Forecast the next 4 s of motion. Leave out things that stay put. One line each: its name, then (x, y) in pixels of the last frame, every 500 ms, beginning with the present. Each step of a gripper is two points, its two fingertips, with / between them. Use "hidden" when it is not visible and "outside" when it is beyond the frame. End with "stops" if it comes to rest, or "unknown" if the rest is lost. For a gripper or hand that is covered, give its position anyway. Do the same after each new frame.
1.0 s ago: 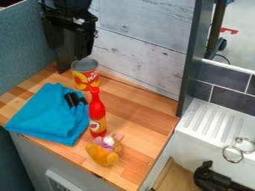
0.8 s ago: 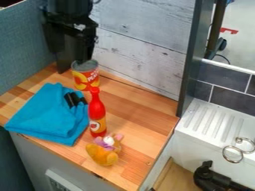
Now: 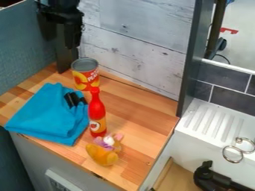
peach can: (86, 75) (86, 75) (86, 75) (86, 75) (86, 75) (89, 76) (110, 85) (138, 95) (142, 94)
black robot gripper: (71, 49)/(49, 40) (64, 55)/(56, 48) (52, 58)/(69, 54) (52, 66)/(77, 63) (57, 72)/(81, 68) (74, 77)/(97, 71) (95, 89)/(118, 81) (122, 99)/(146, 88) (124, 95)/(147, 85)

